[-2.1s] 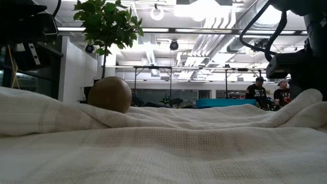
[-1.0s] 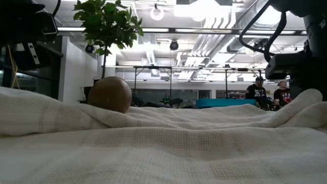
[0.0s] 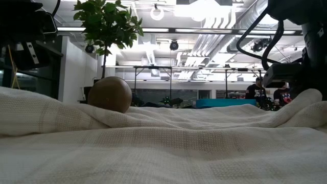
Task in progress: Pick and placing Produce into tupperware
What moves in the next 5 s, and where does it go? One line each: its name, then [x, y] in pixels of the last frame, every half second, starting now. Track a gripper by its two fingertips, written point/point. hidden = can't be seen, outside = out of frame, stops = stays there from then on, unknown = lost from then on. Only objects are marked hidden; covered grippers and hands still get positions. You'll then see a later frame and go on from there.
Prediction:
dark blackberry: hidden hidden hidden hidden [279, 74] [259, 72] [236, 76] [228, 81] [229, 87] [226, 94] hidden
robot's left gripper: outside outside outside outside outside outside outside [52, 1]/outside [64, 12]/[63, 8] [66, 14]/[65, 10] [66, 14]/[65, 10]
robot's right gripper: outside outside outside outside [292, 89]/[305, 90] [246, 70]/[255, 72] [226, 76]/[233, 78] [225, 82]/[230, 84] [230, 86]/[235, 87] [222, 96]/[226, 97] [221, 101]/[225, 102]

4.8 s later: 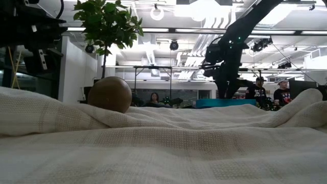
robot's right gripper: [222, 101]/[226, 102] [220, 101]/[225, 102] [219, 101]/[226, 102] [199, 81]/[204, 84] [193, 78]/[198, 81] [188, 76]/[194, 78] [186, 92]/[192, 94] [182, 100]/[189, 102] [185, 105]/[192, 106] [185, 105]/[192, 106] [185, 105]/[189, 106]

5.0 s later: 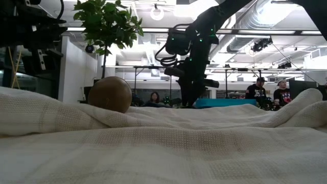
red strawberry: hidden hidden hidden hidden hidden hidden hidden [184, 91] [187, 86] [195, 80] [209, 81]
robot's right gripper: [185, 105]/[189, 106] [185, 105]/[188, 106] [186, 105]/[189, 106] [185, 109]/[188, 110] [187, 109]/[187, 110] [186, 109]/[186, 109] [175, 88]/[175, 88] [188, 88]/[188, 88] [189, 87]/[189, 87] [200, 76]/[200, 76] [213, 78]/[214, 78]

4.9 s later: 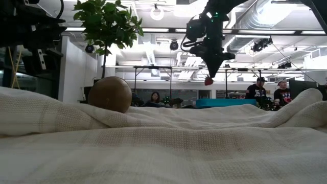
red strawberry: [208, 81] [210, 81] [212, 84] [211, 93] [211, 98] hidden hidden hidden hidden hidden hidden
robot's left gripper: [65, 14]/[64, 9] [65, 13]/[64, 9] [62, 10]/[61, 6] [62, 10]/[61, 6] [62, 10]/[61, 6] [62, 10]/[61, 6] [70, 18]/[69, 14] [75, 24]/[74, 20] [86, 30]/[85, 28] [80, 4]/[79, 1] outside
robot's right gripper: [213, 77]/[213, 77] [214, 78]/[214, 78] [215, 80]/[215, 80] [214, 89]/[214, 89] [214, 94]/[214, 94] [212, 94]/[215, 95] [206, 91]/[209, 91] [200, 62]/[203, 63] [198, 36]/[200, 38] [197, 25]/[198, 28] [216, 21]/[217, 23]

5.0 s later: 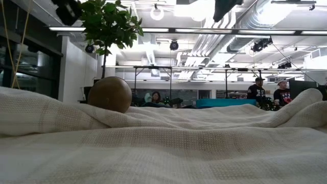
robot's right gripper: [216, 21]/[217, 23] [242, 11]/[243, 13] outside [307, 7]/[313, 13] outside outside outside outside outside outside outside

